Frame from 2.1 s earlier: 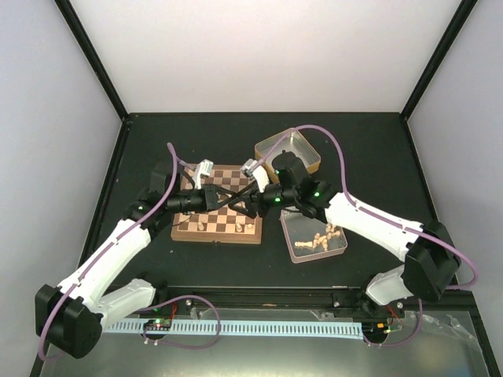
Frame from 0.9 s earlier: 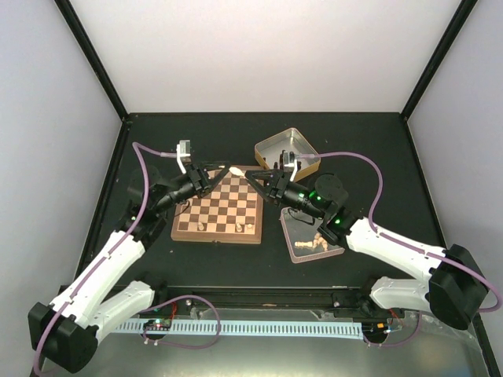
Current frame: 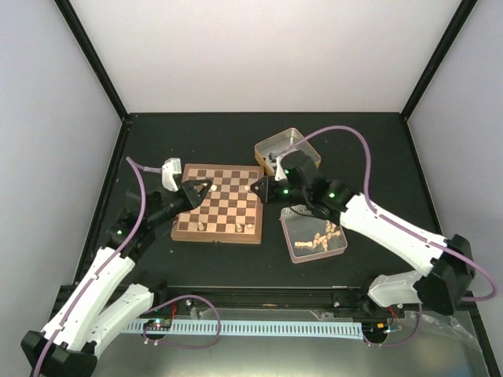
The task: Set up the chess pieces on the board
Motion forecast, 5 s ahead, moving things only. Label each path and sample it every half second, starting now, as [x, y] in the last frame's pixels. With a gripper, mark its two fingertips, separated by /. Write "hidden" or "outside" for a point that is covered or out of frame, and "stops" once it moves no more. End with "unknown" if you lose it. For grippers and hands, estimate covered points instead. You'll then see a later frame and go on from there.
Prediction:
white chess bishop: [249, 188] hidden hidden hidden hidden [230, 227] stops
white chess queen: [212, 188] [180, 196] [168, 196] [166, 196] [180, 197] [209, 198] [217, 196] [224, 200] [229, 211] [229, 212] [226, 212]
robot's left gripper: [207, 183]/[210, 182] [174, 192]/[178, 192] [166, 195]/[170, 195] [164, 195]/[168, 195] [165, 195]/[170, 195] [208, 192]/[211, 192] [215, 193]/[217, 193] [207, 192]/[217, 196] [219, 204]/[224, 207] [223, 209]/[225, 211] [221, 208]/[223, 209]
robot's right gripper: [252, 188]/[254, 188] [233, 221]/[234, 220] [228, 226]/[229, 225] [228, 228]/[233, 224] [221, 219]/[233, 211] [217, 213]/[229, 199] [212, 200]/[218, 192] [222, 202]/[224, 199] [227, 214]/[229, 210] [227, 216]/[228, 212] [226, 222]/[231, 204]

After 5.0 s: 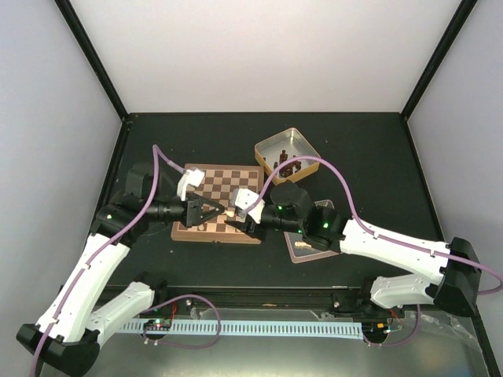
white chess queen: [228, 213] [206, 203] hidden [199, 222] [210, 221] [211, 225] stops
robot's left gripper: [221, 208]/[223, 209] [192, 201]/[196, 201] [185, 215]/[189, 214] [192, 215]/[196, 214] [208, 217]/[212, 217] [211, 221]/[215, 221] [209, 221]/[212, 221] [208, 220]/[216, 221] [208, 220]/[218, 221] [210, 222]/[215, 223] [206, 223]/[216, 225]
robot's right gripper: [226, 222]/[231, 204] [233, 219]/[246, 201] [248, 202]/[266, 192] [251, 200]/[269, 191] [251, 200]/[269, 191] [251, 200]/[269, 191] [251, 200]/[269, 192] [251, 200]/[270, 192] [255, 197]/[274, 190] stops

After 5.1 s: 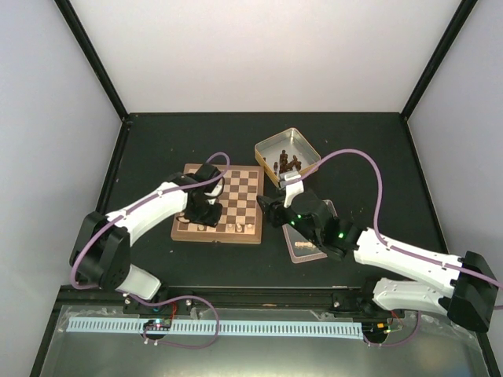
white chess king: [303, 244] [303, 244] [303, 244] [303, 244] [303, 240] [304, 231] [304, 224] stops
white chess knight: hidden [315, 243] [315, 243] [314, 246] [314, 243] [315, 237] hidden [306, 198] [305, 197] [296, 200] [246, 189]
white chess rook: hidden [321, 240] hidden hidden hidden hidden hidden [310, 203] [309, 202] [305, 194] [300, 187]
robot's left gripper: [206, 222]/[217, 224] [211, 194]/[223, 195] [202, 188]/[217, 190] [201, 186]/[215, 188] [199, 185]/[214, 187] [203, 187]/[218, 189] [242, 208]/[254, 213] [281, 212]/[296, 226] [309, 199]/[319, 209] [310, 201]/[313, 203] [259, 192]/[263, 194]
robot's right gripper: [258, 197]/[277, 191] [306, 208]/[320, 210] [313, 235]/[322, 235] [313, 239]/[317, 239] [312, 231]/[314, 231] [307, 216]/[310, 216] [307, 200]/[310, 201] [311, 192]/[313, 193] [309, 191]/[310, 192] [310, 189]/[311, 191] [291, 185]/[293, 185]

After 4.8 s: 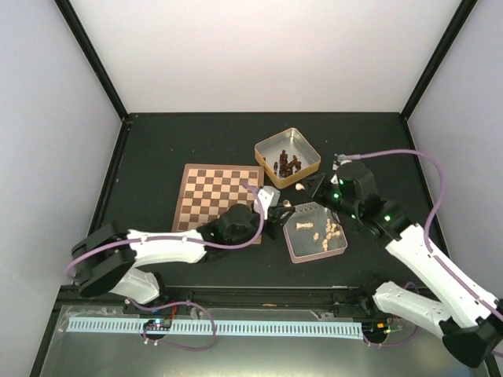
white chess knight: [287, 203] [200, 172] [164, 173] [160, 176] [144, 178] [101, 182] [99, 182] [113, 178] [151, 178] [214, 188] [234, 193]
white chess rook: [300, 187] hidden hidden hidden hidden hidden hidden hidden [182, 225] stops
robot's left gripper: [290, 206]/[293, 208] [206, 173]/[211, 174] [167, 175]/[172, 174] [169, 178]/[174, 178] [149, 180]/[154, 179] [106, 179]/[111, 177] [106, 180]/[111, 178] [108, 179]/[113, 178] [157, 173]/[162, 173] [222, 191]/[224, 194] [241, 199]/[243, 203]
robot's right gripper: [304, 181]/[306, 182] [259, 196]/[262, 196] [226, 213]/[228, 212] [230, 212]/[232, 211] [203, 201]/[205, 200] [179, 220]/[181, 219] [178, 222]/[180, 219] [174, 223]/[181, 215] [196, 185]/[210, 178] [232, 174]/[244, 164] [230, 180]/[243, 171]

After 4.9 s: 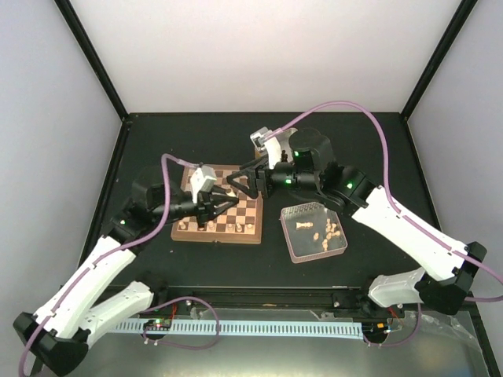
white chess knight: [231, 193] [252, 193] [257, 194] hidden [260, 185] [261, 180] [260, 179] [259, 181] [262, 181] [229, 194] hidden
robot's left gripper: [237, 196]/[238, 200] [254, 193]/[256, 197] [255, 193]/[258, 197] [254, 198]/[256, 203] [253, 190]/[259, 202] [250, 179]/[262, 200] [251, 175]/[258, 190] [256, 179]/[259, 187] [258, 180]/[260, 184] [231, 194]/[234, 196] [189, 216]/[192, 216]
robot's right gripper: [229, 179]/[241, 170] [249, 187]/[260, 182] [250, 193]/[260, 188] [251, 196]/[253, 196] [260, 185]/[262, 185] [268, 176]/[269, 176] [268, 174]/[267, 175] [266, 176]/[265, 177] [267, 175]/[265, 178] [278, 176]/[286, 183] [284, 185]/[296, 191]

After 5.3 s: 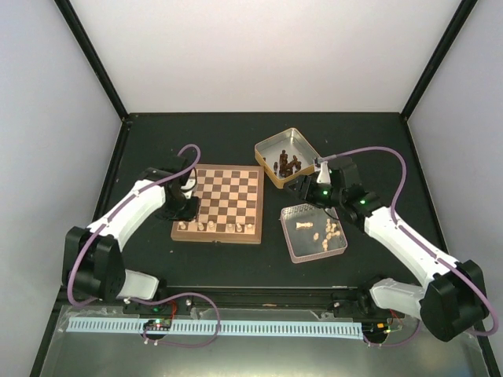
robot's left gripper: [189, 219]/[192, 219] [190, 224]/[192, 224] [189, 225]/[193, 225] [188, 225]/[194, 225] [187, 216]/[194, 216] [193, 184]/[204, 184] [196, 179]/[207, 181] [192, 178]/[203, 180] [183, 179]/[196, 181] [167, 181]/[183, 183] [166, 182]/[182, 184]
robot's right gripper: [285, 186]/[297, 191] [286, 186]/[299, 191] [286, 186]/[299, 191] [286, 186]/[299, 191] [289, 192]/[303, 196] [305, 222]/[318, 222] [312, 231]/[320, 231] [311, 227]/[313, 227] [266, 205]/[268, 205] [247, 212]/[250, 211] [247, 218]/[251, 216]

